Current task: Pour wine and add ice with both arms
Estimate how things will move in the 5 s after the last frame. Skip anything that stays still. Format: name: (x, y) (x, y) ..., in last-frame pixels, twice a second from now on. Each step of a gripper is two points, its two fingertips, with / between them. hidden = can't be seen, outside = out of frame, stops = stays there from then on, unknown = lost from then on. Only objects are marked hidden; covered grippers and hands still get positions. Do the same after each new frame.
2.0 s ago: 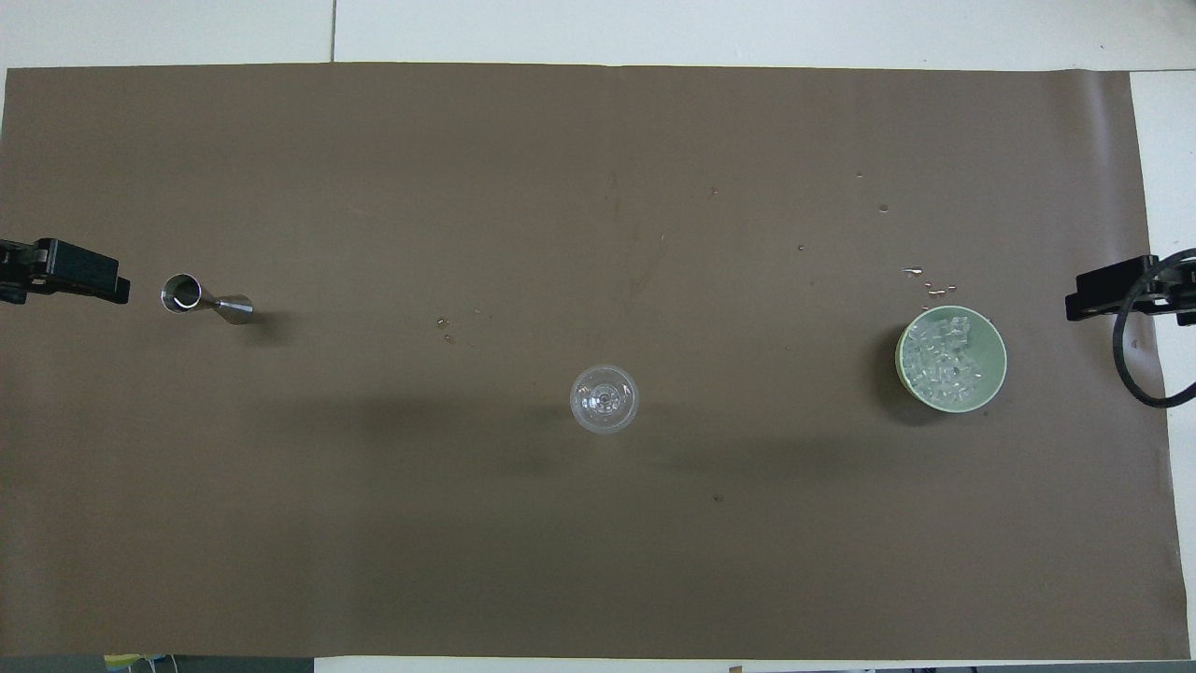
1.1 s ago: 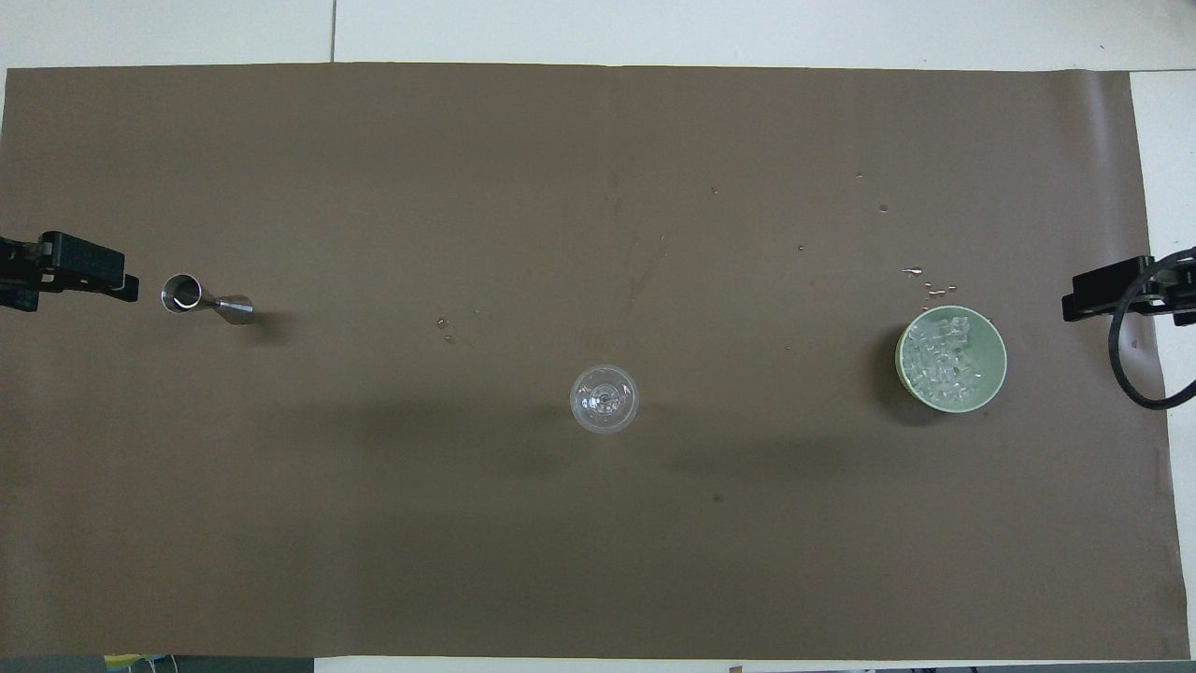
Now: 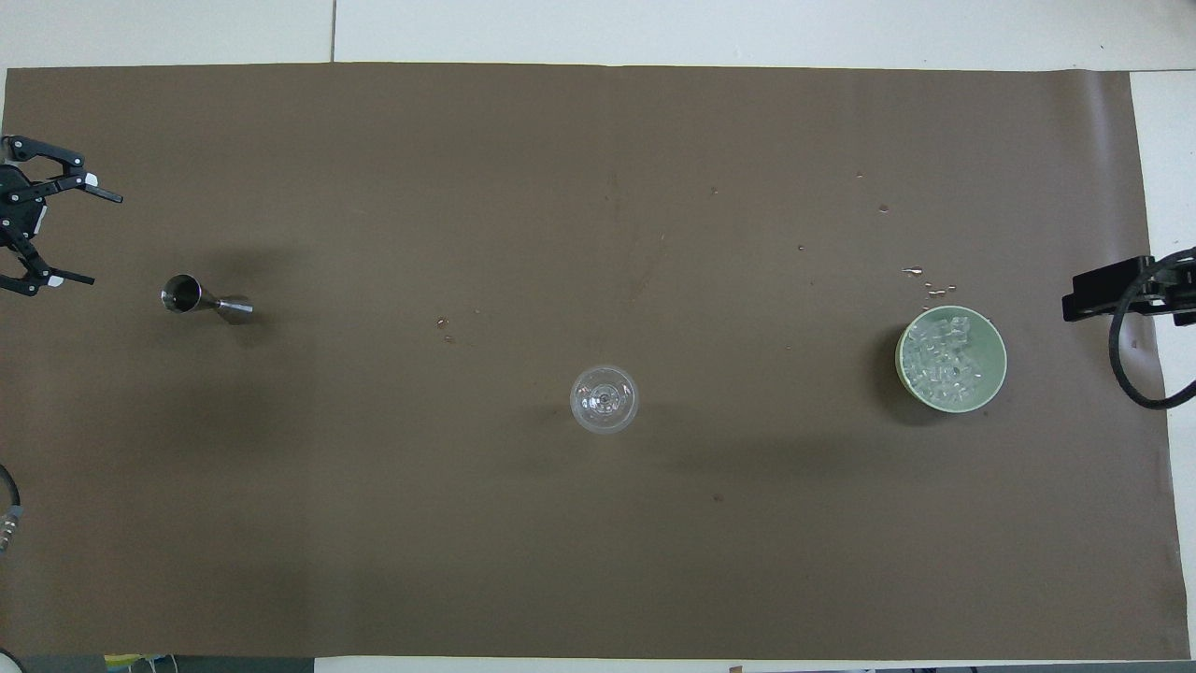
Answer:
steel jigger: (206, 299) (206, 299) (206, 299) (206, 299) (206, 299) (206, 299) (206, 299) (206, 297) (224, 288) (304, 303) (428, 351)
robot's left gripper: (114, 202)/(88, 277) (118, 223)/(116, 291) (173, 254)/(172, 315) (195, 281)/(200, 345) (199, 280)/(212, 342) (205, 280)/(220, 338) (211, 277)/(226, 333) (224, 293)/(229, 310) (236, 272)/(239, 288) (320, 291)/(319, 310) (445, 351)/(440, 370)

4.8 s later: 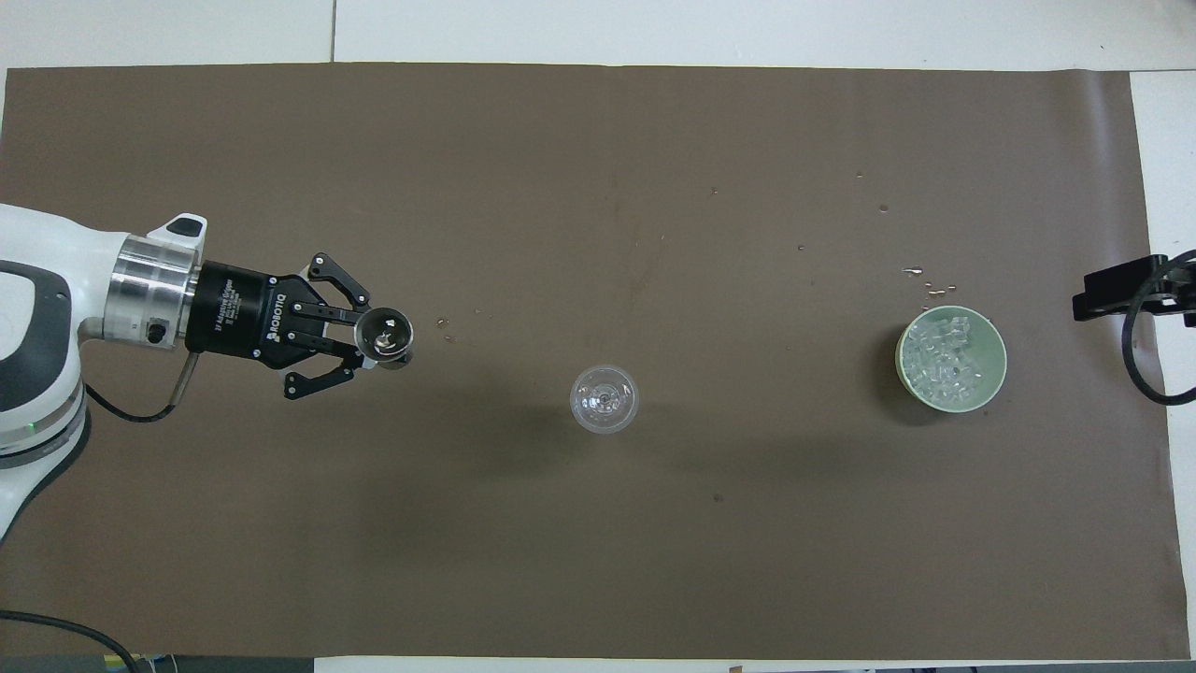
steel jigger: (387, 338) (517, 379) (544, 388) (563, 395) (570, 386) (577, 390) hidden hidden (561, 377) (484, 325) (336, 269)
robot's left gripper: (403, 332)/(399, 351) (515, 373)/(511, 392) (529, 382)/(526, 400) (538, 385)/(535, 403) (536, 365)/(533, 383) (547, 373)/(541, 390) (543, 374)/(538, 392) (548, 377)/(543, 394) (533, 359)/(530, 378) (467, 314)/(464, 333) (341, 262)/(342, 280)
robot's right gripper: (1188, 313)/(1083, 308) (1168, 316)/(1066, 312) (1081, 347)/(995, 344) (1014, 347)/(942, 353) (991, 355)/(930, 361) (978, 360)/(926, 365) (969, 363)/(927, 368) (964, 368)/(927, 372) (960, 370)/(929, 374) stops

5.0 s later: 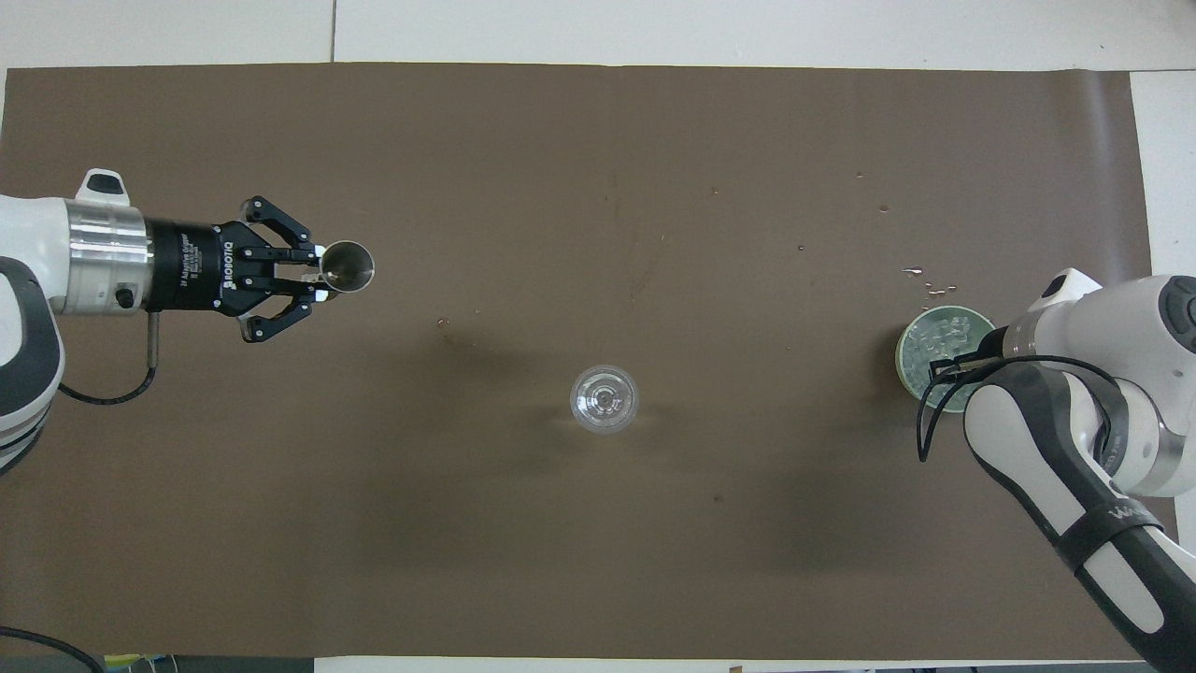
steel jigger: (340, 269) (251, 258) (225, 271) (232, 283) (243, 292) stops
robot's left gripper: (347, 264)/(348, 283) (268, 251)/(271, 268) (240, 265)/(244, 279) (252, 274)/(256, 288) (257, 280)/(262, 296) (238, 265)/(254, 327) (177, 267)/(184, 335) (112, 231)/(91, 301) (107, 214)/(46, 269) (135, 233)/(49, 253) (129, 267)/(29, 275)
robot's right gripper: (953, 372)/(936, 375) (964, 363)/(946, 366) (936, 338)/(916, 342) (737, 346)/(712, 347) (601, 382)/(578, 383) (618, 393)/(595, 393) (633, 407)/(588, 408) (824, 344)/(729, 336) (1061, 293)/(962, 284) (1133, 300)/(1034, 296) (1167, 312)/(1065, 314)

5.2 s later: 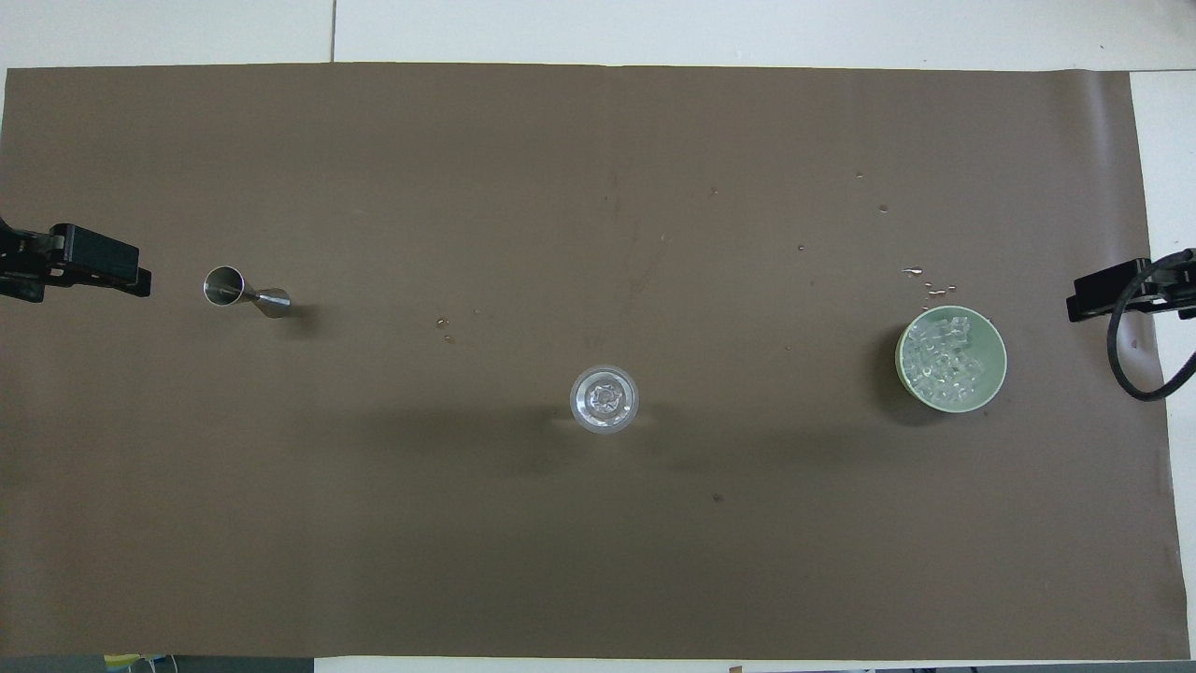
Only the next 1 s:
robot's left gripper: (139, 283)/(38, 289) (137, 308)/(37, 305) (133, 296)/(34, 292)
robot's right gripper: (1180, 307)/(1077, 310) outside/(1093, 308) outside/(1098, 308)

